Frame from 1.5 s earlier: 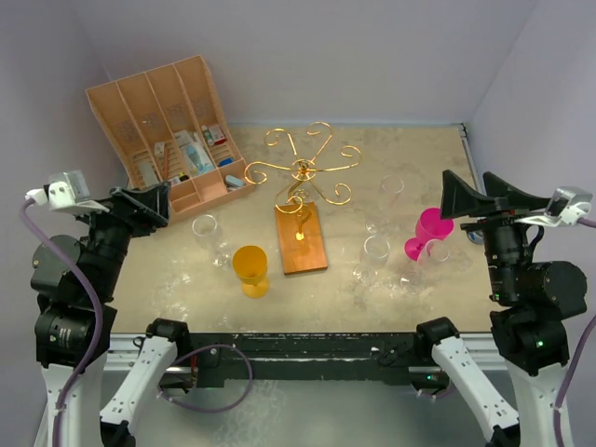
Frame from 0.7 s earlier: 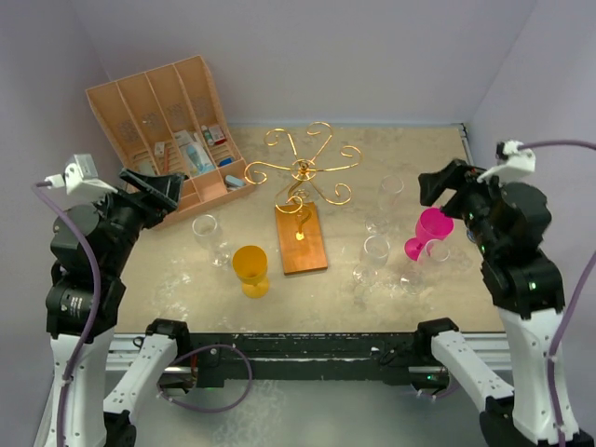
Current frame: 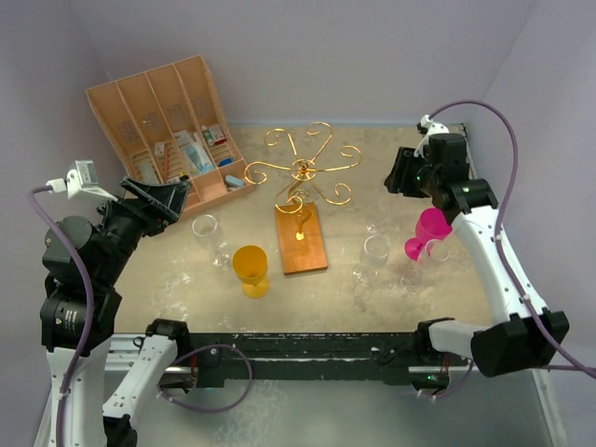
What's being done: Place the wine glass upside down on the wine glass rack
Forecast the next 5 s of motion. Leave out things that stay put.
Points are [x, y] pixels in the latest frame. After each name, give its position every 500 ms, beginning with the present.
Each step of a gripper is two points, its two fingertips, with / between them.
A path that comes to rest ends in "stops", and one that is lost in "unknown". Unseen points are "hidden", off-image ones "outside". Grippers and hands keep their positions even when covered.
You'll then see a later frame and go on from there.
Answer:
clear champagne flute: [386, 202] [388, 199] [390, 195] [400, 164] [408, 138] [401, 132] [390, 131] [386, 134] [384, 137] [380, 137] [369, 144]
robot's left gripper: [170, 191]/[187, 182] [169, 194]/[187, 185] [166, 196]/[186, 186] [185, 181]/[200, 174] [208, 144]/[208, 134] [261, 130]/[258, 118] [334, 146]/[339, 136] [339, 117]/[342, 103] [337, 108]/[338, 102] [341, 97]/[341, 97] [333, 97]/[333, 96]
robot's right gripper: [387, 182]/[404, 184] [383, 184]/[393, 184] [389, 182]/[390, 182] [410, 150]/[411, 150] [434, 144]/[434, 144] [430, 140]/[430, 140] [425, 141]/[425, 141] [418, 148]/[418, 148] [414, 154]/[414, 154] [410, 163]/[410, 163] [403, 185]/[416, 183]

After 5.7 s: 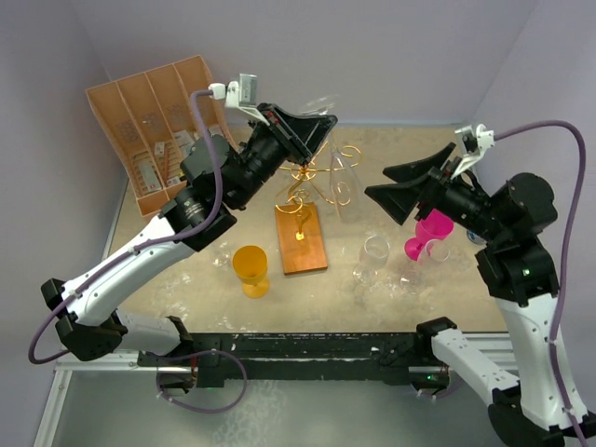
clear champagne flute: [340, 170] [350, 191] [355, 192] [358, 191] [379, 177] [389, 172] [385, 172] [374, 169] [355, 172] [344, 178] [342, 184]
robot's left gripper: [332, 116]/[333, 116] [353, 142]/[353, 142] [363, 147]/[363, 148] [365, 148]/[365, 149] [333, 138]/[344, 146] [280, 150]/[294, 153] [265, 165]/[280, 165] [256, 172]/[273, 172] [246, 172]/[264, 170] stops
robot's right gripper: [368, 186]/[384, 169] [353, 180]/[361, 163] [347, 176]/[350, 170] [349, 172]/[349, 171] [371, 155]/[372, 154] [394, 142]/[395, 141] [392, 147]/[393, 146] [363, 154]/[364, 153] [344, 158]/[345, 157] [335, 164]/[336, 163] [334, 178]/[334, 177]

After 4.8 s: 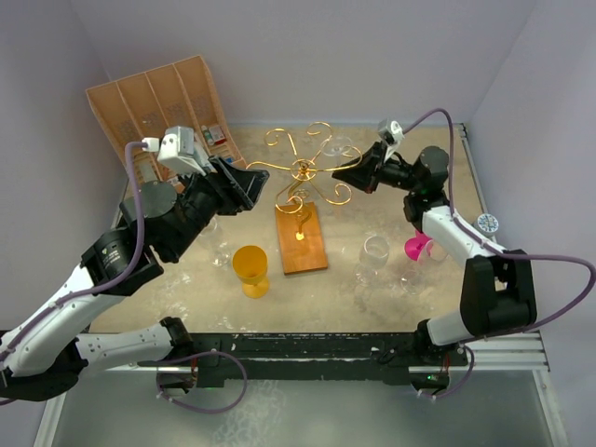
clear champagne flute: [341, 183] [345, 187] [350, 179] [357, 175] [357, 174] [353, 174] stops
pink wine glass: [429, 232] [429, 232] [429, 232] [429, 232] [429, 232] [429, 232] [429, 232] [429, 232] [429, 232] [430, 229] [437, 208]
gold wire rack with wooden base: [303, 200] [304, 201] [310, 199] [313, 198] stops
robot's left gripper: [246, 174]/[265, 172] [249, 175]/[268, 173] [247, 175]/[266, 173] [247, 176]/[266, 174] [247, 176]/[266, 174] [247, 177]/[266, 175] [242, 177]/[261, 176] [233, 188]/[253, 188] [229, 198]/[249, 198] [231, 201]/[251, 201] [235, 201]/[255, 201]
robot's right gripper: [334, 172]/[334, 171] [338, 178]/[339, 177] [349, 164]/[350, 163] [356, 160]/[357, 160] [353, 160]/[354, 160] [348, 167]/[358, 159] [363, 173]/[380, 168] [385, 192]/[403, 195] [427, 196]/[449, 206] [416, 211]/[432, 219] [424, 214]/[424, 215]

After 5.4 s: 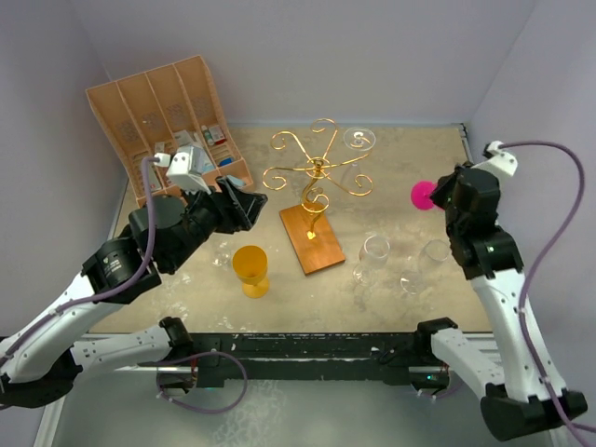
pink wine glass: [442, 193] [455, 160] [442, 147] [414, 149] [397, 152] [390, 154] [339, 160] [277, 169] [240, 191] [246, 208] [254, 216]
robot's left gripper: [244, 196]/[264, 196] [283, 172]/[297, 170] [362, 156]/[372, 151] [375, 145]/[380, 137] [361, 134]/[361, 129] [357, 128]/[357, 126] [351, 125]/[351, 125] [271, 124]/[272, 123] [224, 165]/[224, 165] [258, 196]/[258, 196] [259, 201]/[260, 201]
robot's right gripper: [445, 179]/[445, 179] [471, 154]/[471, 154] [461, 152]/[462, 152] [431, 153]/[431, 153] [411, 165]/[411, 165] [402, 175]/[402, 175] [389, 187]/[396, 176] [391, 192]/[407, 180] [377, 173]/[392, 168] [318, 165]/[329, 163] [270, 190]/[277, 190]

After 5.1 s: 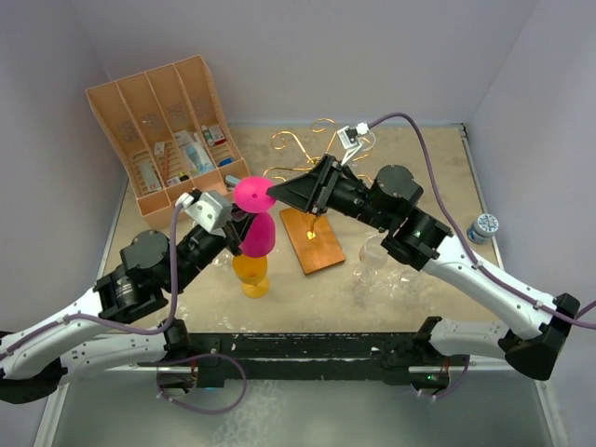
pink wine glass: [256, 218] [251, 214] [250, 213] [250, 216] [253, 214] [254, 217] [281, 216] [287, 206] [281, 190] [278, 183] [278, 190]
robot's left gripper: [260, 202]/[261, 203] [252, 206]/[257, 210] [227, 210]/[238, 214] [223, 203]/[231, 197] [243, 200]/[243, 200] [249, 200]/[249, 200] [274, 200]/[274, 200] [273, 174]/[274, 174] [277, 166]/[278, 165] [266, 156]/[266, 156] [250, 166]/[251, 166]
robot's right gripper: [269, 190]/[273, 190] [263, 197]/[263, 197] [264, 197]/[264, 197] [263, 200]/[263, 200] [266, 202]/[266, 202] [289, 193]/[294, 201] [331, 188]/[336, 195] [347, 198]/[351, 202] [344, 201]/[349, 205] [345, 204]/[351, 204] [346, 212]/[358, 209]

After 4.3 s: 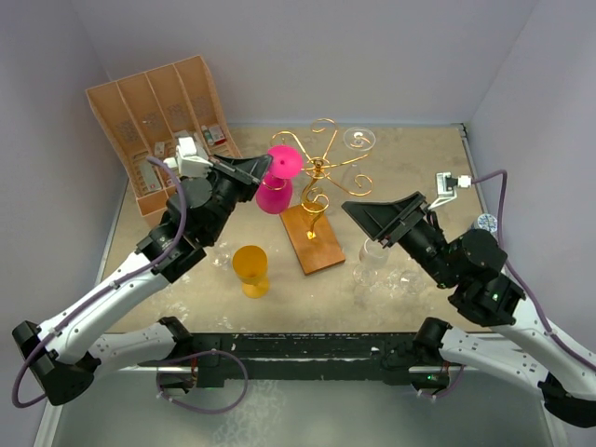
pink wine glass: [278, 181] [278, 188] [277, 195] [275, 202] [277, 202] stops
clear wine glass: [372, 259] [372, 259] [372, 259] [372, 259] [372, 259] [372, 259] [372, 260] [368, 261] [352, 254] [321, 247] [291, 240]
robot's left gripper: [268, 157]/[268, 156] [253, 163]/[253, 162] [264, 174]/[264, 174] [265, 183]/[268, 178] [248, 193]/[260, 183] [210, 175]/[224, 168] [204, 177]/[219, 170] [211, 176]/[226, 170] [251, 169]/[262, 169] [243, 184]/[256, 180] [182, 205]/[199, 194]
robot's right gripper: [343, 203]/[350, 204] [343, 209]/[354, 207] [349, 214]/[364, 211] [351, 221]/[370, 221] [344, 228]/[367, 229] [358, 238]/[377, 243] [360, 248]/[369, 251] [365, 247]/[365, 247] [373, 240]/[374, 240] [358, 230]/[359, 231] [307, 231]/[308, 230]

